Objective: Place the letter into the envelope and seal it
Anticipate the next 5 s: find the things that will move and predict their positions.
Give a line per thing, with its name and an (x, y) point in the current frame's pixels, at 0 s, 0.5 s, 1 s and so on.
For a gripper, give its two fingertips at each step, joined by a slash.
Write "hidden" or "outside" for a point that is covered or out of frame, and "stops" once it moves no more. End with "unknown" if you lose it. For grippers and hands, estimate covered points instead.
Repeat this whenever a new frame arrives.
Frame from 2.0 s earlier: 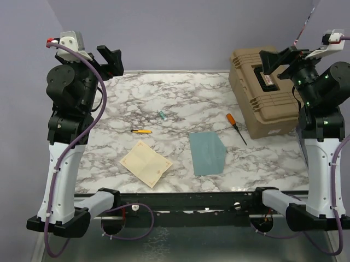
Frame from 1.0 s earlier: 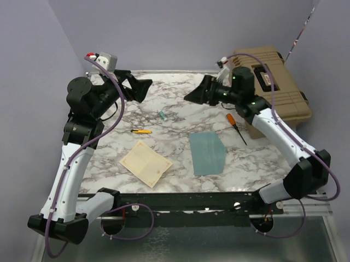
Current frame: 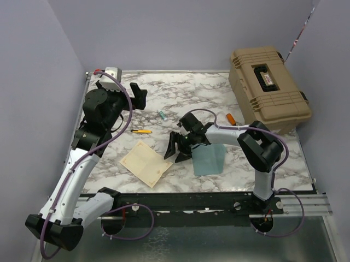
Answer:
cream paper letter: (146, 164) (146, 164) (143, 163) (141, 157) (147, 115) (166, 88) (172, 83) (168, 77) (163, 72) (168, 74) (172, 72)
robot's left gripper: (124, 88)/(146, 90) (124, 88)/(145, 90) (122, 87)/(144, 88) (111, 86)/(134, 85) (101, 70)/(125, 65) (131, 78)/(148, 68) (159, 85)/(161, 75) (159, 72)/(159, 72) (155, 68)/(155, 68) (160, 73)/(160, 73) (159, 73)/(161, 74)
robot's right gripper: (165, 158)/(175, 162) (158, 161)/(165, 164) (155, 161)/(157, 162) (150, 151)/(150, 151) (154, 112)/(154, 112) (181, 79)/(181, 79) (185, 81)/(185, 81) (185, 82)/(185, 83) (186, 80)/(190, 81) (182, 79)/(181, 78) (182, 70)/(182, 70)

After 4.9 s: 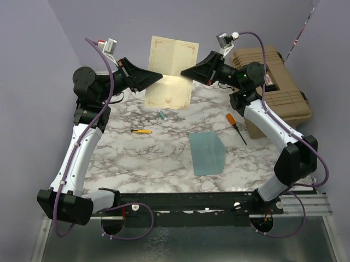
cream paper letter: (171, 73) (174, 68) (171, 77) (167, 87) (166, 91) (170, 103) (173, 105) (185, 87) (183, 99) (184, 109) (185, 111)
robot's left gripper: (159, 73)/(161, 73) (160, 78)/(160, 78) (161, 77)/(161, 77) (160, 76)/(160, 76) (163, 83)/(163, 83) (170, 97)/(170, 97) (170, 89)/(171, 89) (134, 75)/(151, 72) (156, 85)/(169, 89) (180, 95)/(185, 104) (184, 107)/(185, 111)
robot's right gripper: (182, 71)/(182, 71) (185, 67)/(185, 67) (190, 79)/(192, 70) (189, 94)/(190, 81) (188, 95)/(191, 80) (185, 109)/(182, 101) (187, 112)/(187, 112) (191, 95)/(191, 95) (190, 102)/(190, 102) (190, 109)/(190, 109) (190, 108)/(190, 108)

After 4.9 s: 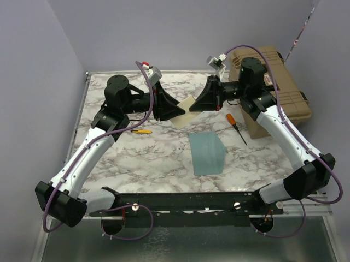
cream paper letter: (185, 112) (183, 107) (183, 97) (183, 89) (183, 90) (182, 91) (183, 93) (203, 122) (217, 147) (216, 156) (210, 153)
robot's left gripper: (183, 105)/(185, 111) (184, 110)/(184, 110) (181, 95)/(181, 95) (181, 85)/(181, 85) (182, 94)/(183, 94) (182, 99)/(182, 99) (181, 99)/(182, 99) (173, 134)/(183, 130) (178, 151)/(189, 147) (180, 154)/(189, 150) (185, 152)/(194, 148)
robot's right gripper: (190, 108)/(190, 108) (189, 106)/(189, 105) (194, 99)/(199, 93) (191, 82)/(190, 82) (189, 81)/(189, 81) (187, 89)/(185, 88) (183, 92)/(183, 92) (207, 124)/(207, 124) (219, 146)/(219, 146) (219, 156)/(219, 156) (212, 153)/(212, 153)

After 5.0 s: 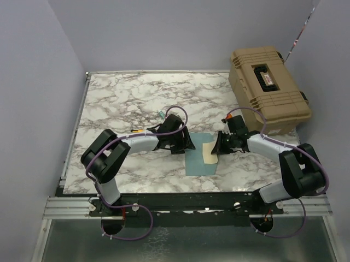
cream paper letter: (210, 153) (205, 149) (198, 146) (197, 144) (201, 144) (201, 144) (201, 144) (199, 144) hidden hidden hidden
teal envelope: (201, 154) (201, 152) (194, 148) (193, 147) (197, 147) stops
robot's left gripper: (185, 152)/(194, 148) (184, 150)/(192, 147) (170, 147)/(178, 144) (169, 147)/(176, 145) (169, 146)/(176, 145) (171, 144)/(178, 142) (178, 145)/(184, 143) (179, 145)/(184, 143) (179, 144)/(184, 143) (173, 138)/(179, 137) (143, 125)/(159, 119)
robot's right gripper: (212, 153)/(212, 153) (204, 149)/(204, 149) (192, 143)/(192, 143) (191, 143)/(201, 145) (192, 141)/(205, 143) (196, 138)/(209, 138) (199, 143)/(207, 144) (194, 143)/(202, 144) (188, 141)/(196, 142) (196, 130)/(205, 131) (208, 131)/(221, 134)

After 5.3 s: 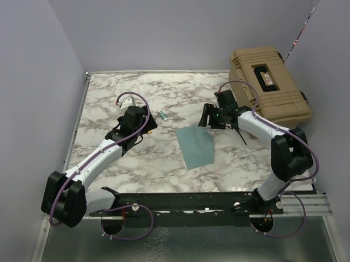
green glue stick: (162, 115) hidden hidden (167, 106) (165, 105) (163, 104) (162, 104) (161, 105) (158, 104) (157, 111) (159, 111)
robot's left gripper: (138, 127)/(154, 120) (135, 128)/(150, 120) (131, 129)/(147, 121) (134, 126)/(151, 119) (151, 106)/(163, 103) (155, 102)/(163, 99) (163, 101)/(163, 101) (162, 102)/(162, 102) (161, 102)/(163, 102) (158, 109)/(160, 109) (162, 110)/(163, 111)
robot's right gripper: (199, 125)/(210, 127) (164, 117)/(175, 115) (163, 118)/(167, 116) (170, 121)/(172, 121) (168, 103)/(169, 103) (163, 109)/(164, 108) (162, 111)/(165, 109) (163, 114)/(163, 114) (161, 112)/(161, 112) (163, 115)/(168, 111) (161, 106)/(165, 104)

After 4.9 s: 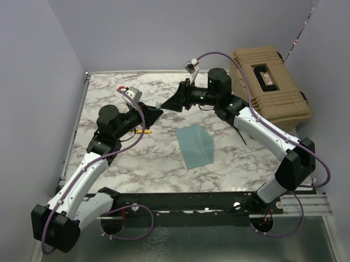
green glue stick: (158, 111) (160, 112) (160, 112) (159, 112) (159, 115) (159, 120) (161, 121) stops
robot's left gripper: (161, 109)/(162, 110) (163, 111)/(165, 112) (163, 112)/(166, 115) (165, 114)/(167, 116) (164, 115)/(166, 117) (164, 124)/(166, 126) (167, 124)/(168, 126) (168, 125)/(169, 126) (168, 124)/(170, 125) (168, 121)/(170, 123) (167, 128)/(168, 130)
robot's right gripper: (161, 106)/(166, 103) (160, 108)/(162, 107) (160, 106)/(161, 105) (160, 107)/(162, 107) (164, 106)/(165, 106) (184, 87)/(185, 87) (165, 107)/(169, 107) (163, 113)/(166, 113) (163, 115)/(164, 116) (166, 111)/(167, 111) (185, 91)/(186, 91)

